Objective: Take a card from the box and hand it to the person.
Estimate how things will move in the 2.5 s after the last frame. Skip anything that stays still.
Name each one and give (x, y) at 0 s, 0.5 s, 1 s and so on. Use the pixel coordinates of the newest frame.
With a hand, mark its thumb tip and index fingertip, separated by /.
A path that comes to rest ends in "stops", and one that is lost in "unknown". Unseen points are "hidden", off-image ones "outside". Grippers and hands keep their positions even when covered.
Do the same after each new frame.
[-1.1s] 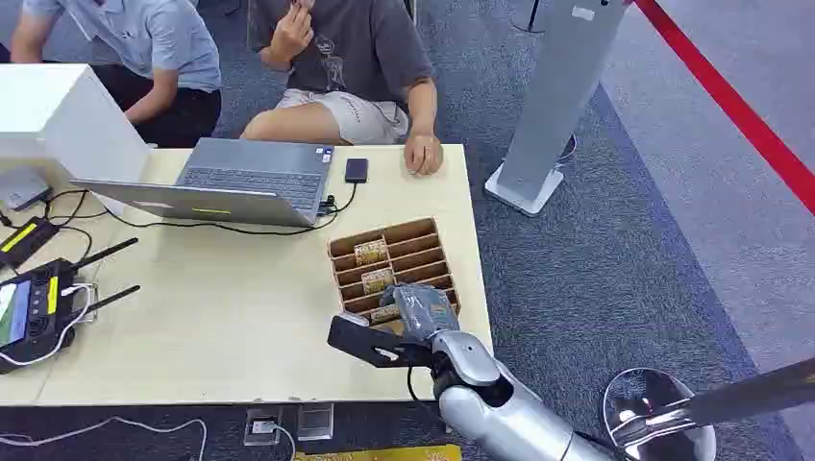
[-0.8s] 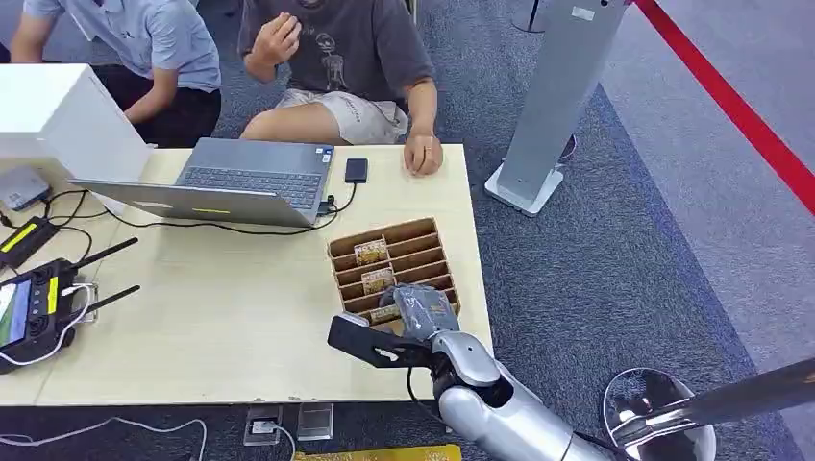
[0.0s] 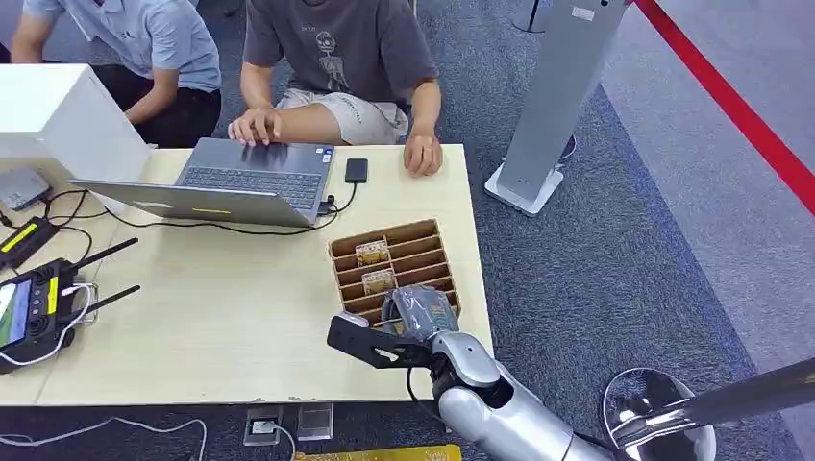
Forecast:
brown cardboard divider box: (395, 278) (402, 293) stops
small printed card: (387, 317) (385, 323) (379, 273) (345, 204) (311, 135) (276, 66)
five-fingered robot hand: (390, 327)/(385, 317) (383, 330)/(379, 318) (367, 283)/(365, 273) (396, 227)/(391, 210) (426, 172)/(416, 148) (456, 116)/(442, 85)
human hand on the left: (276, 132)/(266, 143) (274, 135)/(260, 143) (271, 135)/(257, 141) (273, 112)/(265, 121) (275, 89)/(273, 101) (276, 66)/(281, 80)
human hand on the right: (406, 164)/(413, 172) (387, 134)/(390, 143) (377, 154)/(385, 162) (345, 127)/(351, 135) (313, 99)/(317, 108) (281, 71)/(284, 82)

